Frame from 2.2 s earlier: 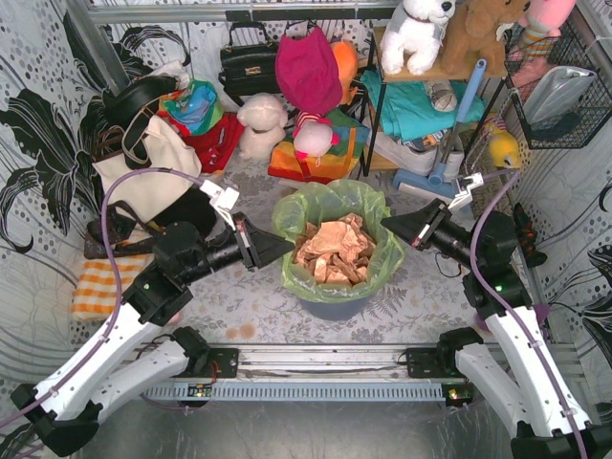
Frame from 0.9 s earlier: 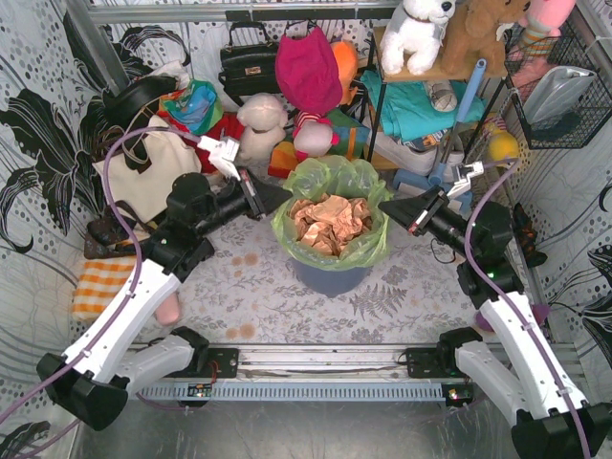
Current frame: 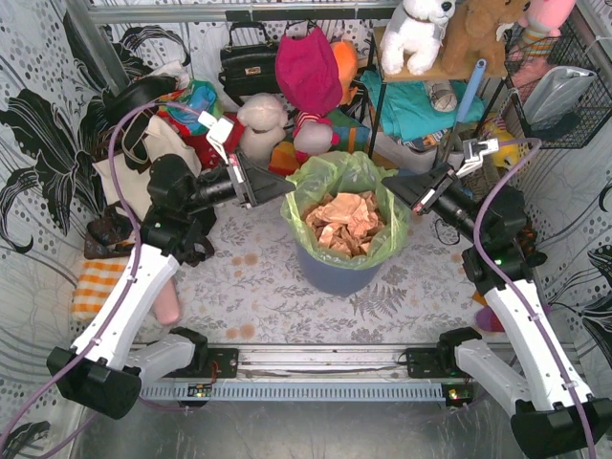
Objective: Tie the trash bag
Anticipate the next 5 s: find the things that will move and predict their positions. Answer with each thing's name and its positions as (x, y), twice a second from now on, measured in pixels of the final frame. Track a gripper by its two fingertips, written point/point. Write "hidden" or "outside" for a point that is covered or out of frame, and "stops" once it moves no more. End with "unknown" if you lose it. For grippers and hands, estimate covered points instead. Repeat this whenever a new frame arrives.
robot's left gripper: (295, 184)/(295, 184) (296, 180)/(296, 180) (283, 192)/(292, 195) (275, 221)/(288, 224) (290, 235)/(307, 237) (301, 242)/(303, 242) (297, 263)/(298, 263) (300, 249)/(300, 249) (285, 211)/(302, 218) (284, 199)/(307, 204) (301, 183)/(311, 185)
robot's right gripper: (383, 179)/(383, 179) (386, 181)/(386, 181) (396, 190)/(407, 194) (396, 215)/(413, 222) (394, 227)/(402, 230) (401, 237)/(401, 237) (404, 249)/(404, 249) (410, 229)/(410, 229) (397, 203)/(410, 207) (395, 204)/(413, 211) (388, 193)/(399, 201)

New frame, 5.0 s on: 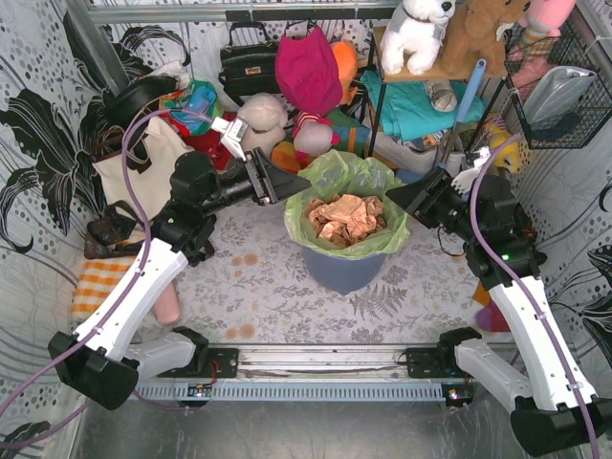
robot's left gripper: (302, 183)/(312, 184) (309, 182)/(316, 185) (301, 196)/(313, 198) (315, 192)/(321, 192) (320, 179)/(322, 180) (322, 168)/(324, 170) (281, 178)/(297, 180) (302, 199)/(311, 197) (315, 178)/(316, 178) (318, 174)/(319, 174) (318, 175)/(319, 175)
robot's right gripper: (387, 192)/(398, 200) (387, 166)/(393, 169) (388, 168)/(393, 171) (389, 168)/(392, 170) (390, 168)/(391, 168) stops

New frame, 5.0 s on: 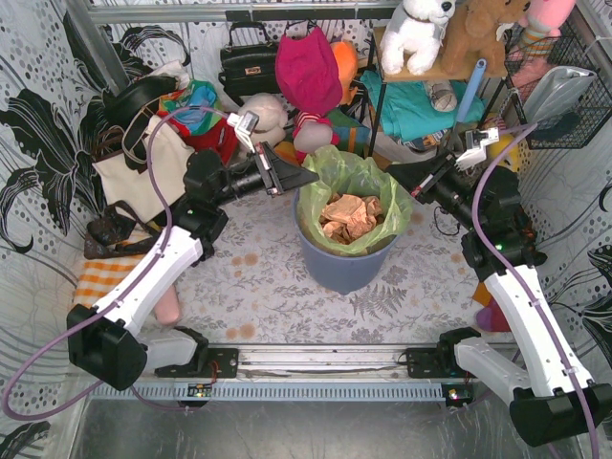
green trash bag with crumpled paper: (352, 202) (349, 201) (344, 200) (341, 214) (339, 200) (345, 193) stops
blue trash bin: (347, 232) (347, 232) (347, 232) (342, 244) (340, 228) (347, 224) (348, 224) (348, 224) (348, 224) (348, 224) (343, 228)
robot's left gripper: (318, 173)/(318, 173) (304, 158)/(304, 158) (314, 125)/(314, 125) (297, 135)/(297, 135) (310, 129)/(310, 129) (319, 110)/(319, 110) (312, 83)/(312, 83) (303, 130)/(303, 131) (295, 140)/(301, 151) (314, 131)/(320, 138) (304, 88)/(304, 88)
robot's right gripper: (388, 166)/(388, 166) (383, 163)/(383, 163) (380, 122)/(380, 122) (391, 121)/(391, 121) (384, 126)/(384, 126) (375, 127)/(375, 127) (371, 98)/(371, 98) (388, 137)/(388, 137) (379, 154)/(386, 151) (381, 142)/(381, 142) (397, 90)/(397, 90)

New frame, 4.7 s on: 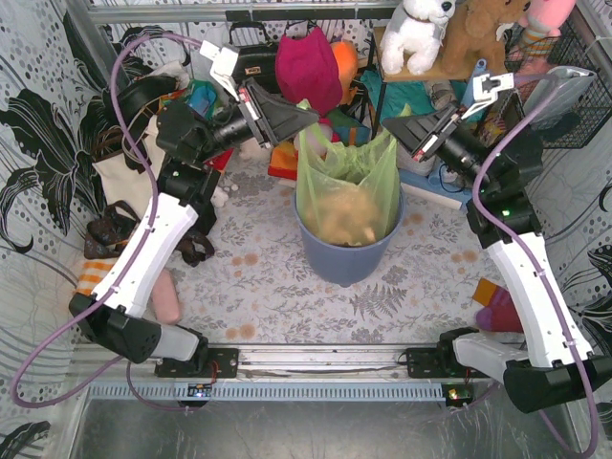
green trash bag with crumpled paper: (347, 188) (341, 188) (340, 181) (339, 185) (345, 182) (349, 185) (352, 182) (328, 175) (314, 178) (312, 181) (309, 184)
blue trash bin: (348, 224) (339, 232) (341, 227) (342, 228) (356, 225) (360, 224) (359, 223) (326, 227) (317, 227) (312, 229) (310, 229)
robot's left gripper: (316, 112)/(316, 112) (296, 100)/(296, 100) (294, 88)/(294, 88) (280, 115)/(280, 115) (267, 107)/(267, 107) (282, 118)/(293, 124) (309, 113)/(310, 114) (272, 83)/(272, 83) (290, 91)/(291, 91) (275, 91)/(276, 92) (259, 97)/(276, 101)
robot's right gripper: (385, 119)/(385, 119) (398, 107)/(398, 107) (393, 88)/(393, 88) (392, 116)/(392, 116) (406, 91)/(406, 91) (385, 121)/(393, 121) (391, 106)/(392, 106) (404, 88)/(404, 88) (348, 103)/(348, 103) (349, 102)/(349, 102) (351, 108)/(363, 107)

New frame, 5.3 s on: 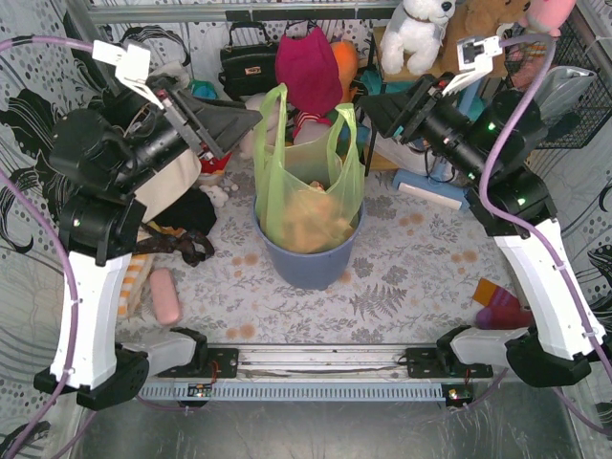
green trash bag with crumpled paper: (308, 186) (308, 185) (312, 184) (315, 181) (319, 182) (323, 186) stops
robot's left gripper: (243, 105)/(259, 114) (264, 153)/(280, 157) (250, 198)/(267, 197) (252, 208)/(263, 207) (263, 196)/(272, 195) (236, 164)/(247, 165) (317, 152)/(330, 159) (345, 137)/(364, 148) (340, 130)/(360, 141) (343, 120)/(370, 137) (351, 111)/(384, 142)
robot's right gripper: (362, 98)/(376, 96) (339, 106)/(352, 102) (352, 103)/(352, 103) (369, 98)/(369, 98) (380, 104)/(380, 104) (379, 106)/(379, 106) (374, 107)/(374, 107) (374, 107)/(380, 106) (371, 102)/(372, 102) stops

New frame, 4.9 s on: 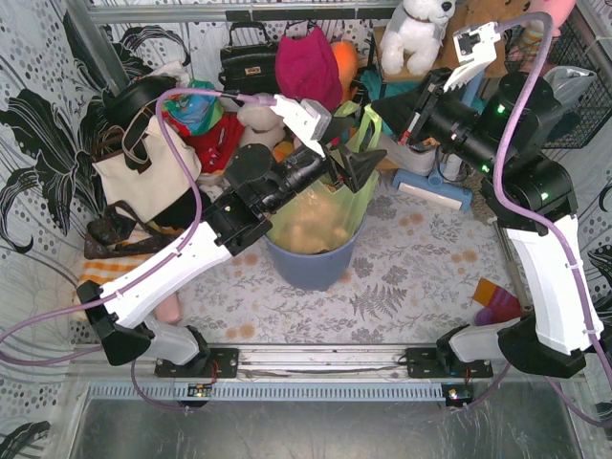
robot's left gripper: (351, 118)/(383, 148) (354, 103)/(381, 129) (366, 104)/(386, 125) (370, 107)/(385, 122) (374, 104)/(382, 113) (377, 110)/(377, 110) (369, 134)/(369, 134) stops
robot's right gripper: (375, 102)/(375, 102) (378, 104)/(378, 104) (378, 105)/(378, 105) (378, 106)/(378, 106) (379, 104)/(379, 104) (379, 104)/(380, 104) (355, 95)/(370, 94) (372, 111)/(387, 113) (364, 114)/(374, 115) (367, 114)/(367, 114) (362, 105)/(375, 106)

